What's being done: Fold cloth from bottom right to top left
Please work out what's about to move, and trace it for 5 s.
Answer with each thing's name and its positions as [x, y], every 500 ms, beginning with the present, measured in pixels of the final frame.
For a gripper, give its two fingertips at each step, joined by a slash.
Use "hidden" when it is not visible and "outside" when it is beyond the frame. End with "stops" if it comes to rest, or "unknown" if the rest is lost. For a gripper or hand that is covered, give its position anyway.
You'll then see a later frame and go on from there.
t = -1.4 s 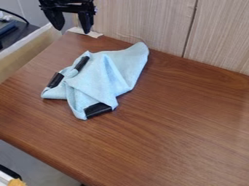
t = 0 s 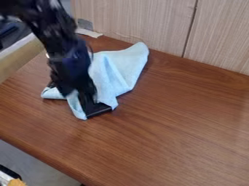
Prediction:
light blue cloth: [97, 79] [98, 78] [98, 78] [102, 79] [105, 75] [104, 62] [103, 62] [103, 66] [103, 68] stops
black robot gripper: [65, 97]/[88, 109] [74, 104]/[91, 115] [80, 111]/[90, 118] [89, 112]/[94, 115] [100, 72]/[104, 75] [96, 31]/[100, 33] [87, 37]/[91, 39] [80, 53]/[84, 55] [73, 57]/[82, 59] [67, 45]/[87, 50] [66, 32]/[89, 37]

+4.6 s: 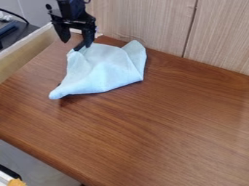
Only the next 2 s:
black robot gripper: [65, 43]/[88, 48] [66, 29]/[89, 35] [66, 16]/[91, 22] stops

